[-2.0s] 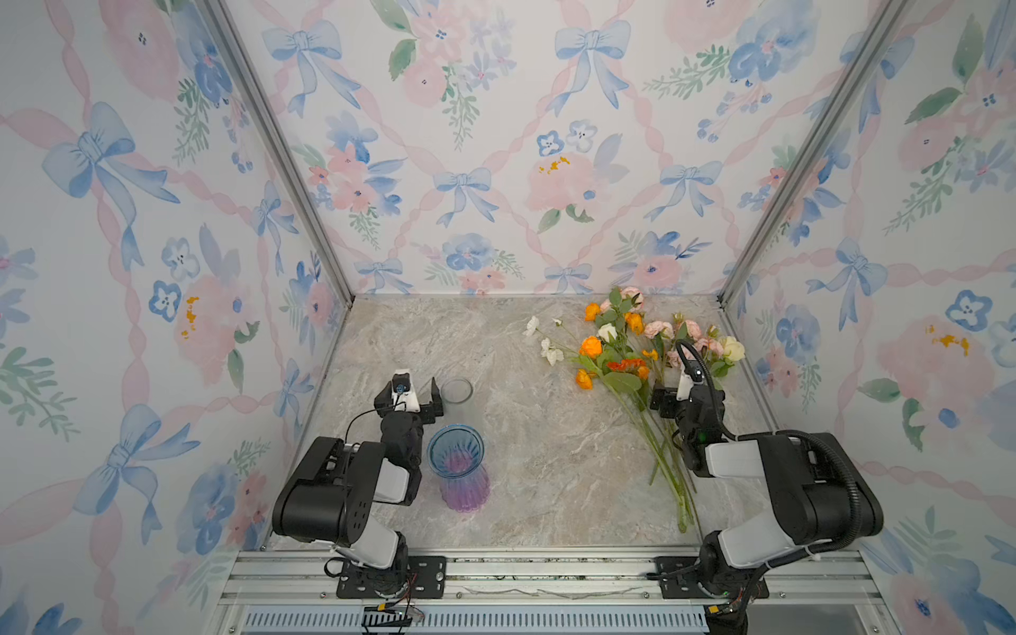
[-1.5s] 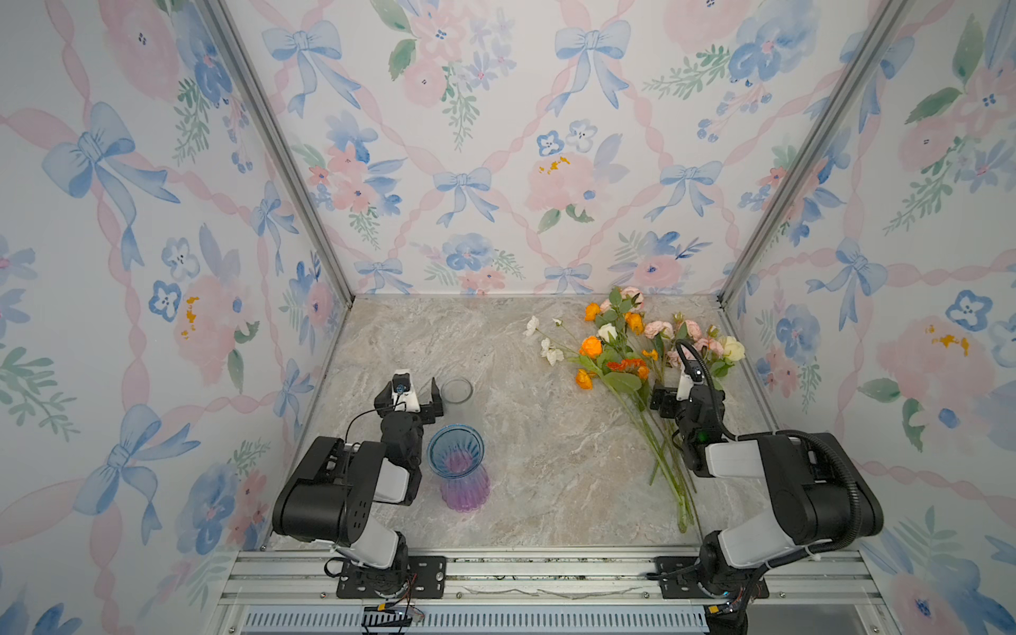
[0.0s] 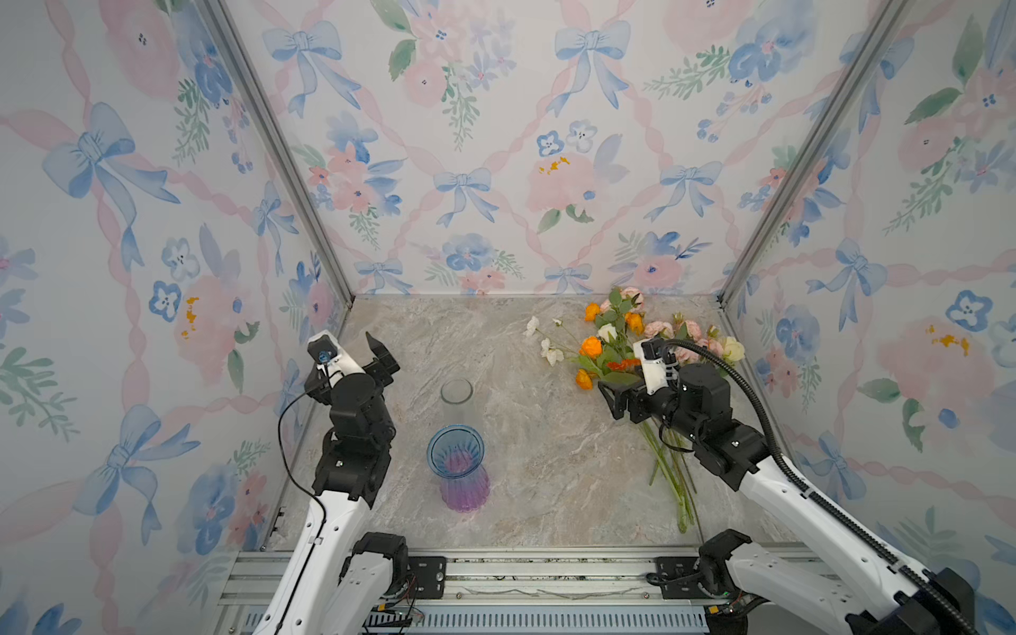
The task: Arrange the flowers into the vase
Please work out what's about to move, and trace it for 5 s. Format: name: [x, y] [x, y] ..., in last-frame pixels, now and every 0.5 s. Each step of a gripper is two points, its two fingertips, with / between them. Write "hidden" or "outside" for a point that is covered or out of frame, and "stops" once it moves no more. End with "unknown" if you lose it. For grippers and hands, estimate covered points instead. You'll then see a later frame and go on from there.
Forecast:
blue and purple glass vase: [459, 468] [459, 470] [459, 471] [461, 473] [472, 471] [506, 444] [543, 407] [548, 393] [548, 386] stops
robot's left gripper: [320, 360]/[367, 335] [404, 390]/[434, 386] [423, 458]/[444, 457] [440, 463]/[449, 462] [450, 467]/[453, 466] [500, 435]/[504, 435] [540, 385]/[544, 385] [541, 373]/[544, 373] [535, 366]/[548, 366] [526, 357]/[546, 358] [526, 320]/[554, 333]
robot's right gripper: [599, 384]/[634, 369] [547, 422]/[572, 392] [519, 458]/[539, 421] [504, 462]/[523, 421] [508, 458]/[529, 418] [553, 428]/[580, 396] [583, 425]/[613, 398] [592, 423]/[624, 398] [591, 423]/[622, 398] [591, 421]/[623, 398] [612, 409]/[649, 399]

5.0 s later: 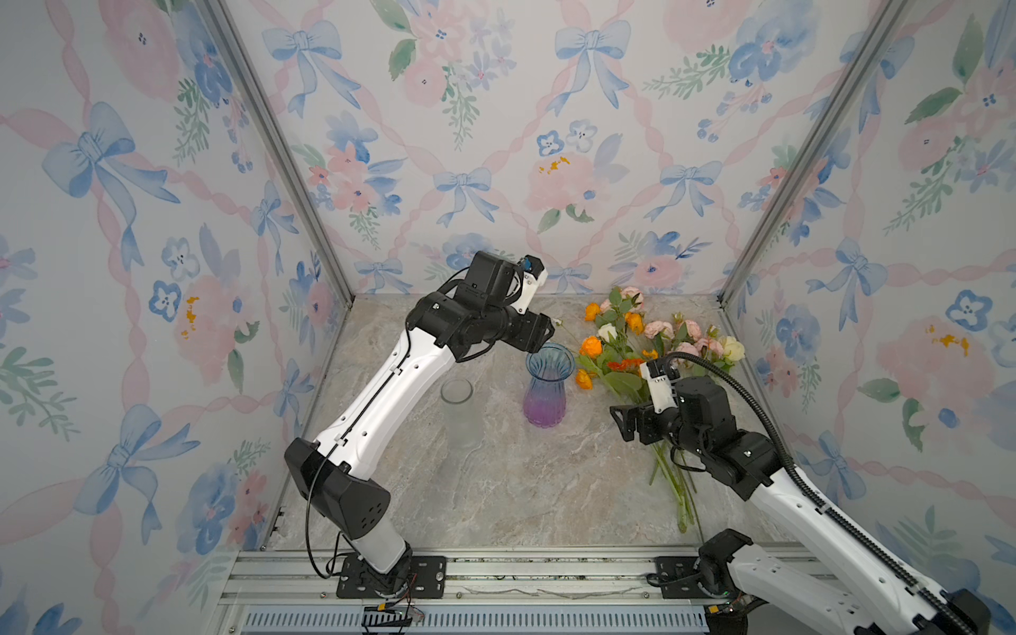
white poppy stem: [584, 371] [584, 371] [584, 371] [584, 371] [584, 371] [579, 373] [591, 317] [603, 261] [591, 156] [559, 140] [522, 238]
robot's left gripper: [526, 320]/[554, 333] [576, 330]/[593, 385] [568, 377]/[575, 433] [566, 371]/[574, 425] [563, 365]/[574, 419] [563, 363]/[574, 417] [555, 359]/[567, 413] [512, 341]/[536, 391] [479, 338]/[512, 379] [489, 339]/[519, 381] [493, 342]/[522, 383]
robot's right gripper: [612, 409]/[649, 399] [630, 416]/[655, 413] [621, 420]/[639, 417] [624, 412]/[640, 410] [622, 416]/[635, 413] [619, 417]/[622, 416] [622, 400]/[624, 400] [630, 356]/[632, 356] [600, 283]/[602, 282] [560, 262]/[562, 261] [540, 313]/[542, 312]

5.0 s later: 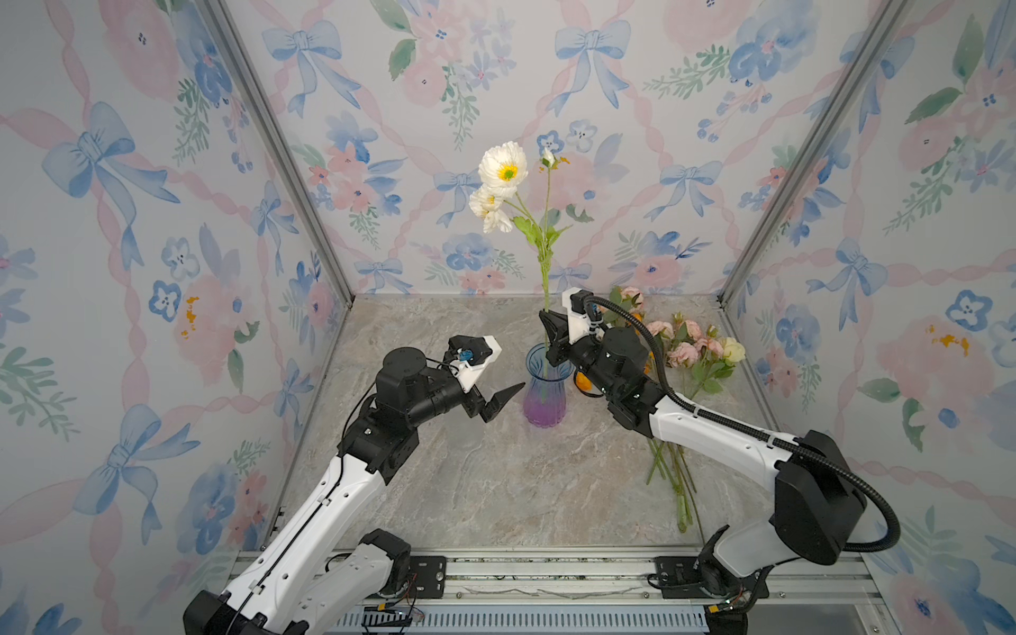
white poppy stem: [522, 238] [513, 265] [476, 302] [467, 299] [456, 326] stops
red-orange gerbera: [645, 406] [645, 406] [645, 406] [645, 406] [645, 406] [645, 406] [645, 406] [645, 406] [647, 402] [652, 390] [658, 363]
robot's left gripper: [493, 342]/[522, 383] [496, 344]/[524, 385] [498, 345]/[525, 386] [499, 346]/[525, 387] [543, 370]/[564, 416] [578, 412]/[594, 463] [577, 410]/[593, 460] [576, 408]/[592, 458] [575, 408]/[592, 457] [575, 408]/[592, 457] [566, 398]/[585, 448]
robot's right gripper: [540, 313]/[542, 312] [529, 335]/[532, 333] [528, 341]/[536, 337] [528, 345]/[544, 337] [593, 338]/[635, 334] [677, 408]/[708, 417] [656, 433]/[674, 435] [652, 428]/[666, 429] [653, 428]/[660, 428] [655, 418]/[657, 418] [659, 392]/[661, 392]

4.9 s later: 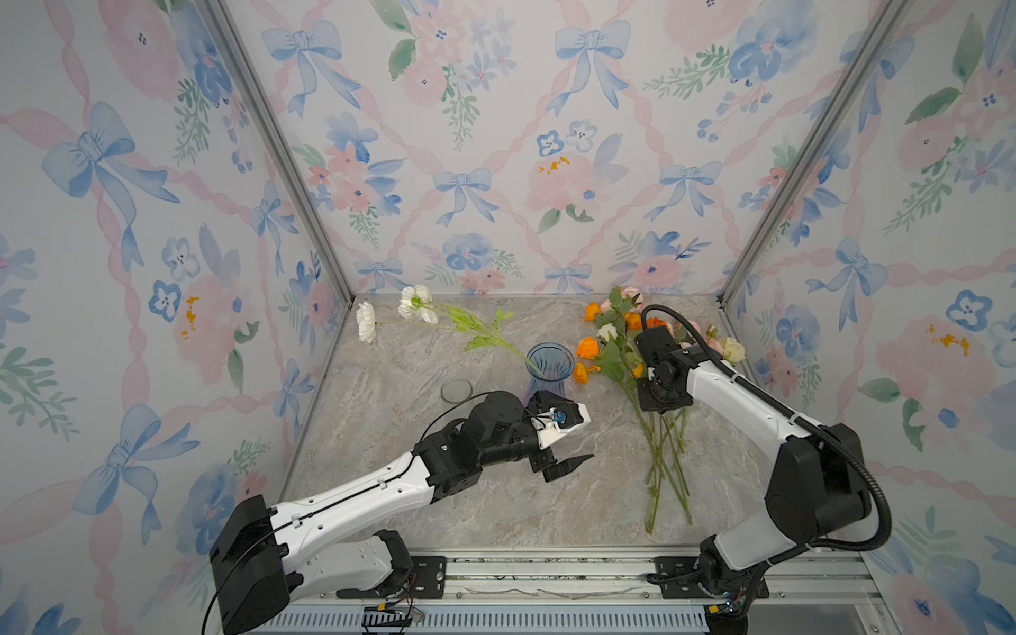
red-orange gerbera: [656, 381] [670, 291] [697, 202] [641, 232] [586, 262] [539, 288] [539, 294] [554, 293] stops
robot's left gripper: [572, 404]/[590, 454] [527, 362]/[554, 409] [523, 360]/[551, 407] [522, 359]/[550, 406] [524, 360]/[551, 407] [526, 362]/[553, 409] [527, 363]/[553, 410] [532, 366]/[556, 414] [555, 386]/[574, 435] [571, 406]/[587, 456] [570, 406]/[586, 455]
robot's right gripper: [657, 402]/[659, 402] [656, 322]/[658, 322] [650, 252]/[652, 252] [590, 260]/[592, 260] [553, 290]/[555, 289] [532, 321]/[534, 320] [529, 332]/[537, 329] [544, 336]/[574, 325] [632, 349]/[659, 351] [669, 402]/[679, 406] [660, 411]/[668, 413]

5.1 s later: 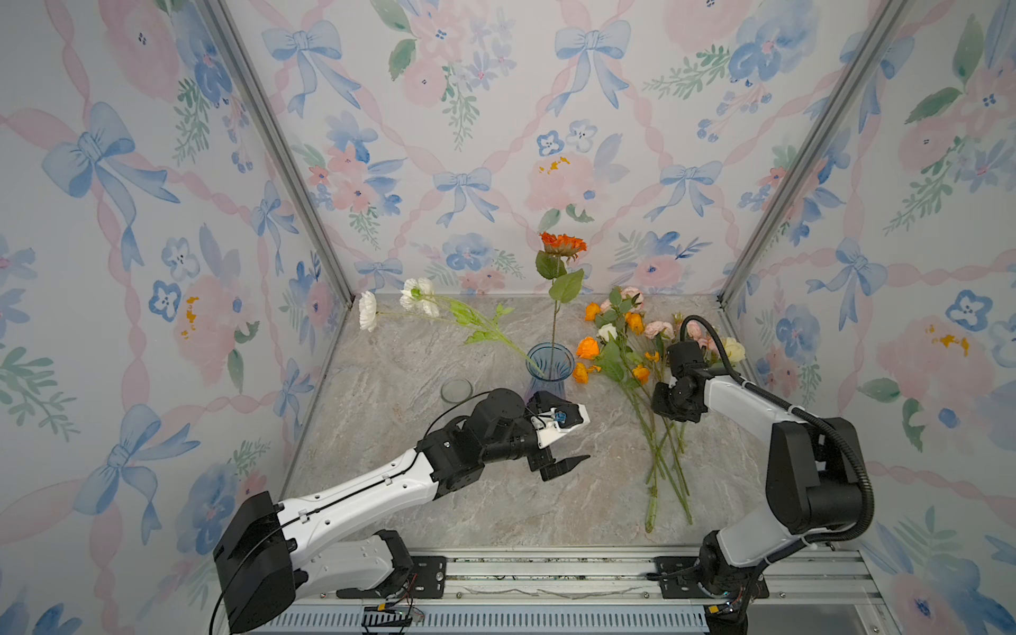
pink peony stem: [671, 375] [671, 375] [678, 373] [677, 336] [676, 299] [676, 247] [666, 229] [657, 211] [639, 258] [627, 276] [634, 283]
robot's left gripper: [570, 406]/[586, 455] [570, 405]/[586, 455] [570, 405]/[586, 454] [569, 405]/[586, 455] [556, 391]/[576, 441] [523, 363]/[550, 409] stops
robot's right gripper: [661, 410]/[668, 412] [661, 408]/[667, 410] [663, 409]/[666, 409] [666, 396]/[668, 396] [657, 351]/[659, 352] [644, 281]/[645, 281] [634, 251]/[636, 252] [594, 284]/[595, 285] [578, 318]/[580, 318] [569, 334]/[571, 335] [563, 336]/[575, 339]

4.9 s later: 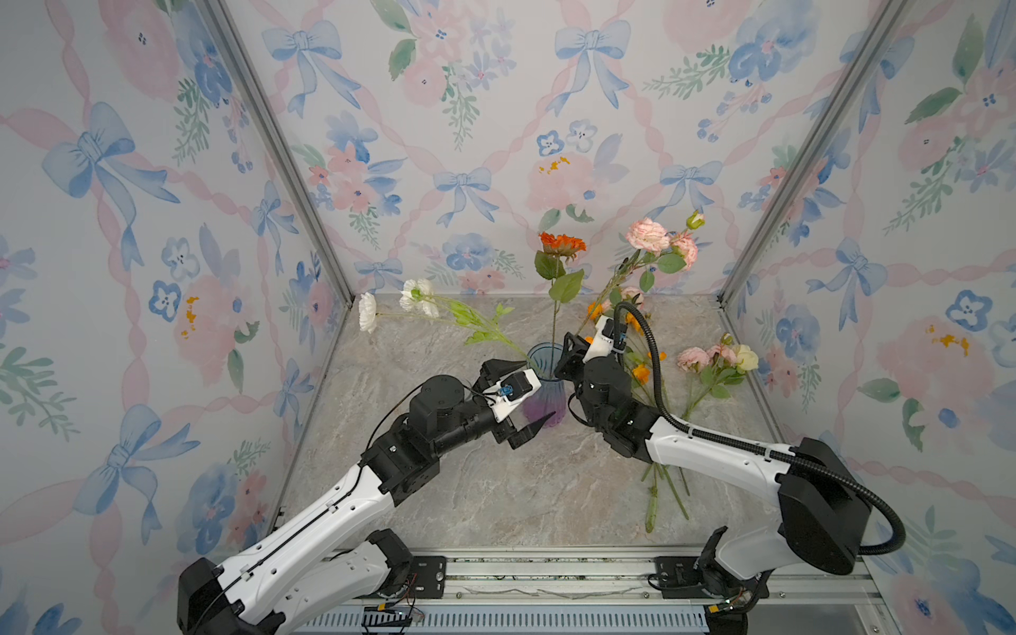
white rose: [637, 400] [637, 400] [637, 400] [637, 400] [637, 400] [637, 400] [637, 400] [638, 398] [651, 382] [681, 354] [710, 326]
robot's left gripper: [525, 364]/[552, 411] [525, 364]/[552, 411] [527, 365]/[553, 412] [542, 377]/[563, 425] [557, 391]/[574, 440] [555, 389]/[574, 438] [554, 388]/[573, 438] [553, 388]/[573, 437] [553, 387]/[572, 436] [552, 385]/[571, 435] [530, 367]/[555, 415]
robot's right gripper: [566, 335]/[574, 337] [548, 341]/[581, 346] [557, 351]/[599, 349] [637, 380]/[672, 380] [660, 401]/[675, 406] [638, 389]/[646, 390] [640, 389]/[648, 389] [640, 393]/[645, 392] [636, 386]/[638, 386] [655, 374]/[657, 374] [698, 359]/[699, 360]

